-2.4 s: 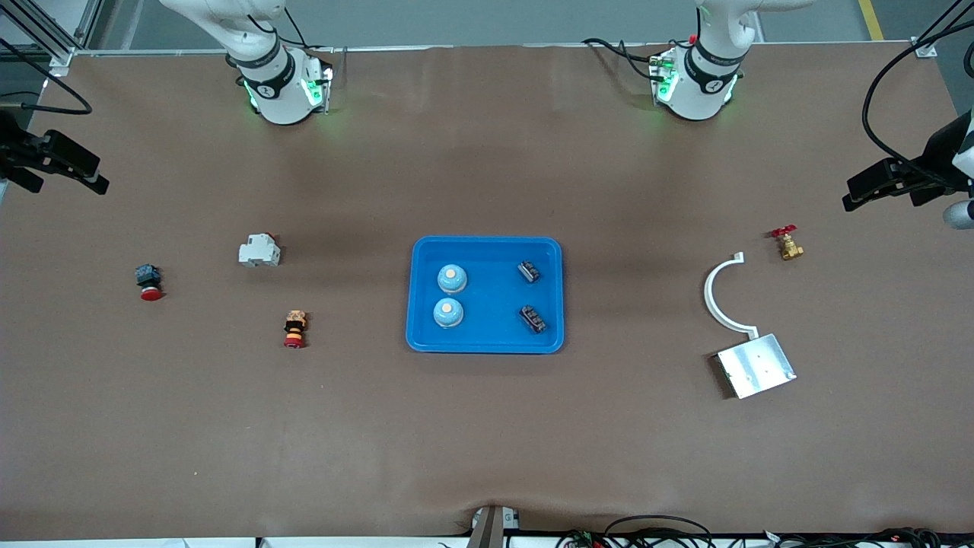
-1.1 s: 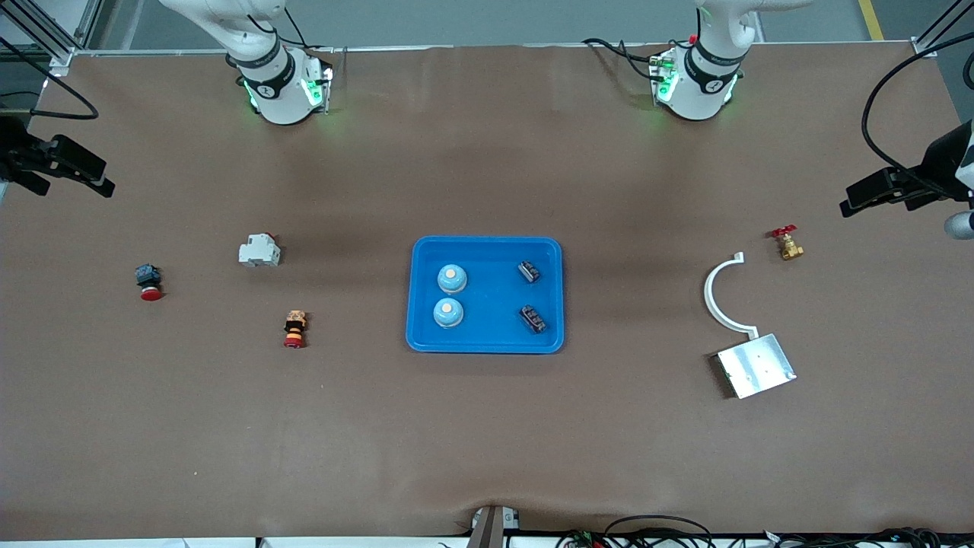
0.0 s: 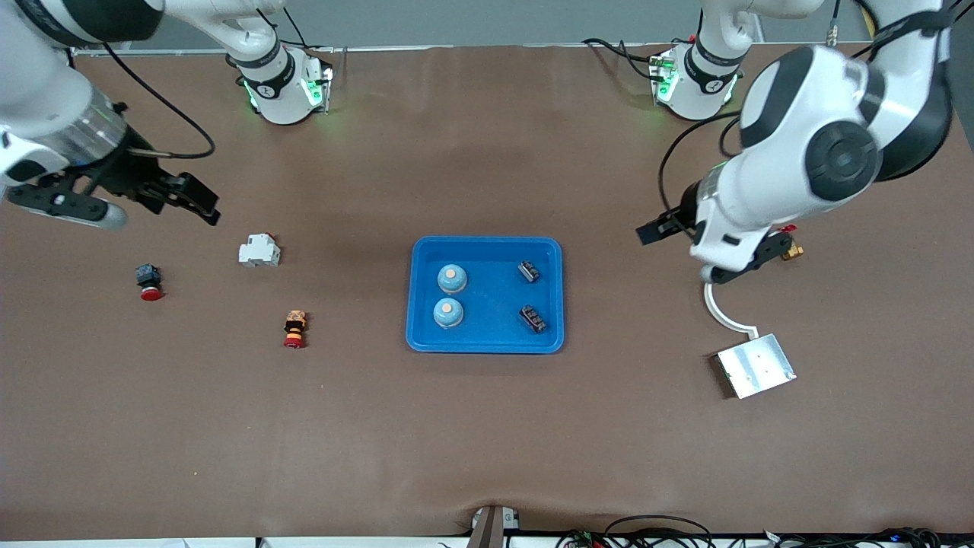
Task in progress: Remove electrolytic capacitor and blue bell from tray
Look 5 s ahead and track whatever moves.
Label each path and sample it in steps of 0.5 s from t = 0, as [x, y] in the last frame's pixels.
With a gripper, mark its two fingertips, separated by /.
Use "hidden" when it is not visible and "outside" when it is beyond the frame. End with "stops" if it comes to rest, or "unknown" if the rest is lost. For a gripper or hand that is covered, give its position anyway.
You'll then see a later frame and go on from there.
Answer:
robot's left gripper: [644, 233]/[689, 210] [590, 278]/[630, 251] [553, 312]/[586, 284] [537, 322]/[568, 295] [524, 328]/[553, 301] [519, 328]/[547, 301] [517, 330]/[544, 303] [516, 330]/[543, 303] [519, 329]/[541, 307] [524, 325]/[533, 316] [520, 332]/[529, 323]
robot's right gripper: [164, 209]/[215, 220] [256, 237]/[300, 254] [327, 266]/[366, 285] [367, 268]/[403, 289] [407, 267]/[442, 285] [422, 263]/[456, 282] [424, 266]/[457, 285] [433, 269]/[465, 288] [432, 270]/[464, 289] [439, 276]/[459, 288] [440, 277]/[460, 289]

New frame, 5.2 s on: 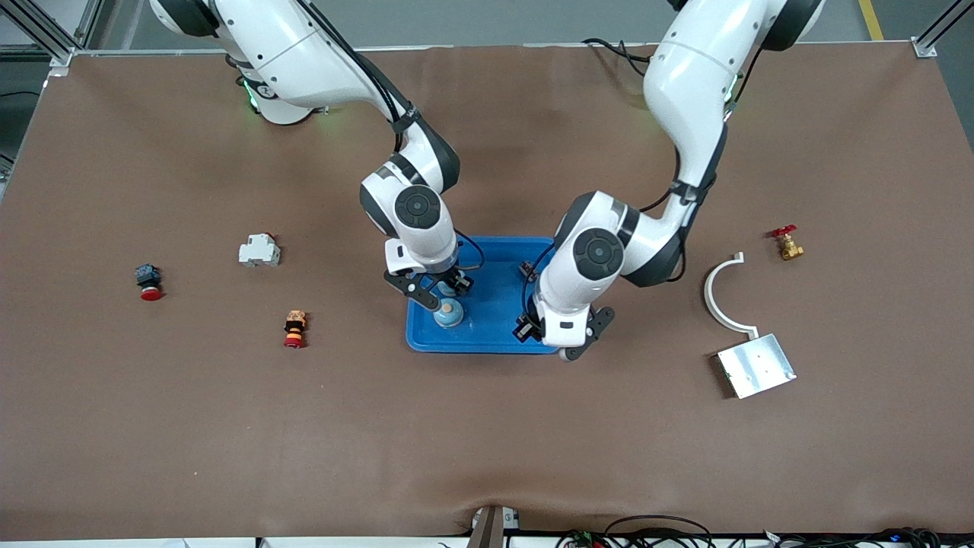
blue bell: [450, 279] [383, 280] [316, 281] [250, 282] [206, 281] [180, 258] [168, 245] [176, 246] [176, 247] [178, 249] [183, 253]
black electrolytic capacitor: [530, 326] [608, 306] [686, 287] [763, 268] [774, 279] [762, 283] [750, 285] [747, 291] stops
robot's left gripper: [524, 331]/[533, 322] [588, 299]/[601, 290] [683, 278]/[697, 272] [756, 272]/[770, 268] [766, 282]/[780, 279] [756, 285]/[770, 282] [745, 286]/[759, 284] [745, 294]/[758, 291] [743, 296]/[756, 293] stops
robot's right gripper: [437, 278]/[458, 291] [398, 284]/[422, 298] [323, 284]/[350, 295] [227, 289]/[257, 293] [187, 286]/[216, 285] [161, 263]/[189, 260] [150, 252]/[176, 249] [162, 253]/[188, 250] [157, 251]/[182, 247] [161, 255]/[185, 251] [168, 258]/[192, 254]

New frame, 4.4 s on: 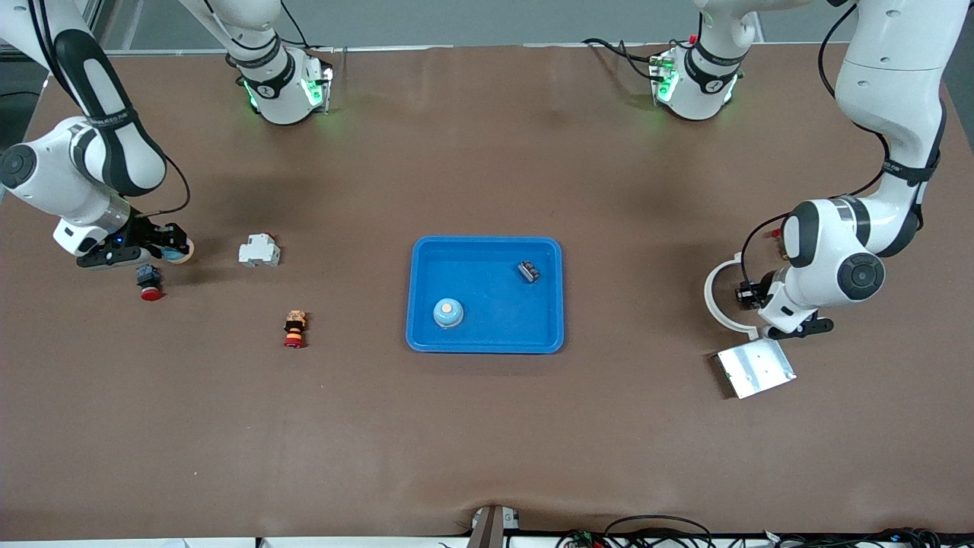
robot's left gripper: [742, 295]/[754, 293] [738, 296]/[759, 293] [735, 301]/[773, 294] [747, 294]/[787, 286] [732, 290]/[774, 278] [692, 295]/[732, 276] [642, 289]/[680, 263] [577, 286]/[610, 255] [527, 286]/[555, 254] [514, 284]/[541, 253] [515, 286]/[541, 257]
robot's right gripper: [161, 254]/[185, 250] [166, 258]/[190, 254] [169, 259]/[193, 255] [160, 259]/[197, 253] [164, 260]/[202, 255] [175, 268]/[216, 266] [208, 268]/[252, 272] [236, 261]/[278, 272] [276, 263]/[317, 280] [306, 272]/[343, 293] [360, 278]/[394, 304]

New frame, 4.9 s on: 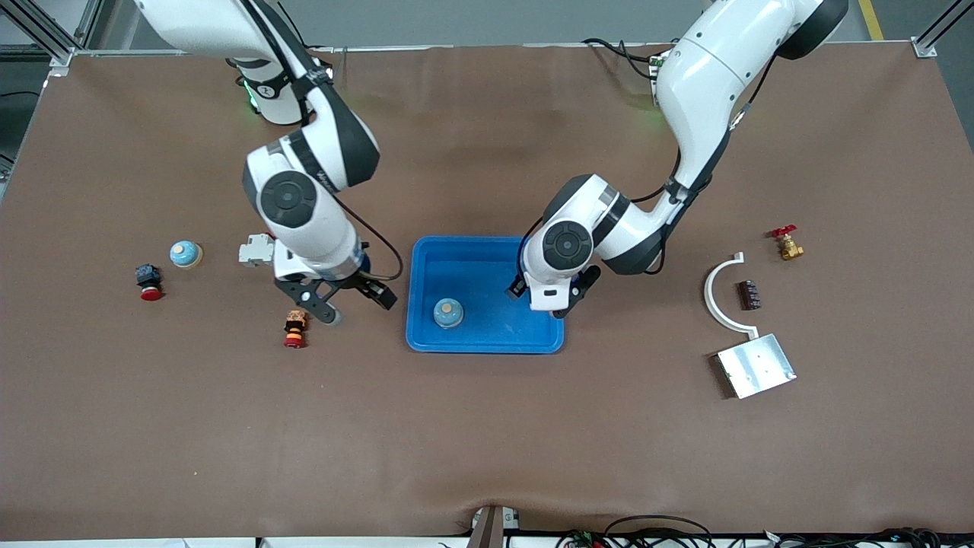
blue bell: [447, 312] [447, 312] [447, 312] [447, 312] [447, 312] [447, 312] [447, 312] [446, 315] [431, 315] [365, 308] [303, 302]
black electrolytic capacitor: hidden hidden hidden hidden hidden hidden hidden hidden [614, 265] [661, 259] [696, 258]
robot's left gripper: [515, 286]/[541, 256] [510, 290]/[535, 262] [511, 291]/[536, 263] [511, 290]/[530, 268] [515, 286]/[524, 275] [517, 291]/[526, 280] [530, 289]/[540, 278] [571, 272]/[585, 263] [631, 261]/[647, 254] [695, 250]/[712, 246] [694, 265]/[710, 262]
robot's right gripper: [349, 278]/[384, 303] [390, 283]/[421, 309] [409, 298]/[438, 325] [417, 305]/[445, 331] [421, 303]/[449, 329] [429, 304]/[455, 331] [432, 309]/[454, 331] [434, 315]/[451, 333] [423, 314]/[441, 333] [345, 311]/[368, 329] [280, 303]/[306, 315]

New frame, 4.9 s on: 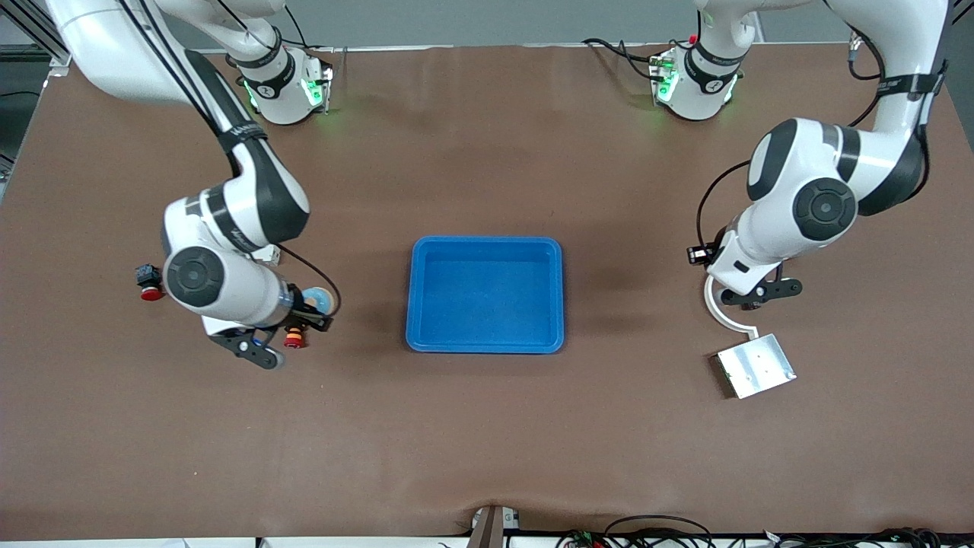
blue bell: [315, 303] [261, 299] [226, 301] [219, 308] [225, 314] [230, 318] [233, 321] stops
black electrolytic capacitor: [697, 254] [691, 272] [683, 287] [676, 296] [673, 299] [674, 299] [681, 297] stops
robot's left gripper: [699, 261]/[715, 258] [691, 277]/[706, 274] [683, 292]/[697, 290] [676, 298]/[690, 295] [670, 300]/[684, 298] [669, 301]/[682, 299] [666, 301]/[685, 298] [659, 302]/[696, 297] [658, 304]/[695, 297] [664, 306]/[702, 298] [715, 293]/[757, 288]
robot's right gripper: [297, 307]/[322, 320] [243, 302]/[269, 310] [203, 311]/[229, 315] [199, 317]/[222, 319] [209, 322]/[232, 324] [221, 330]/[243, 332] [223, 332]/[245, 334] [215, 330]/[249, 334] [214, 332]/[248, 336] [188, 333]/[226, 337] [136, 315]/[184, 316]

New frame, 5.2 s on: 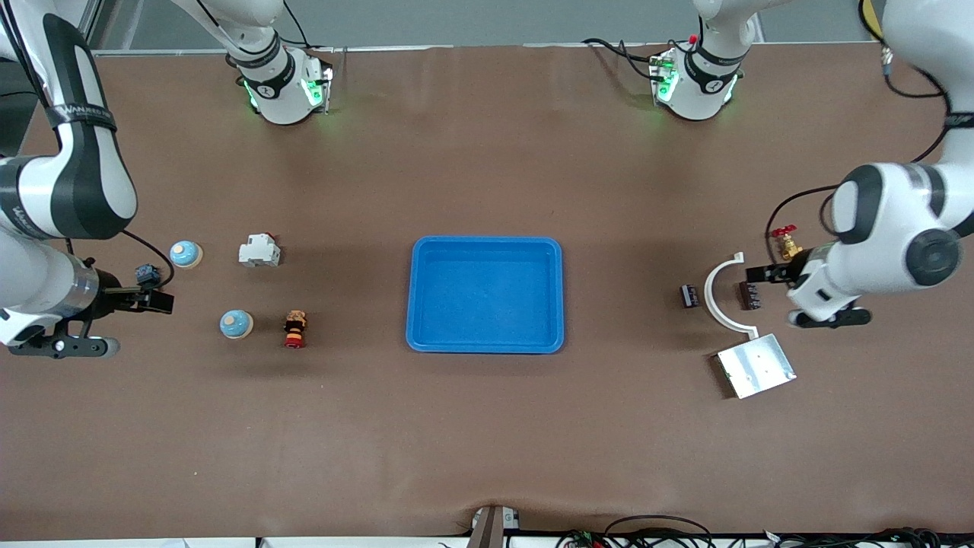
robot's left gripper: [753, 276]/[796, 273] [805, 246]/[853, 239] [833, 229]/[884, 221] [862, 227]/[917, 218] [868, 229]/[924, 220] [866, 232]/[921, 223] [857, 234]/[912, 226] [857, 234]/[913, 226] [857, 234]/[913, 226] [868, 234]/[926, 226] [861, 221]/[926, 218]
robot's right gripper: [114, 307]/[167, 308] [107, 298]/[165, 298] [75, 271]/[137, 273] [47, 256]/[103, 258] [47, 252]/[108, 254] [37, 248]/[99, 250] [29, 237]/[92, 239] [33, 227]/[94, 228] [26, 220]/[89, 222] [8, 205]/[74, 207] [2, 202]/[69, 206]

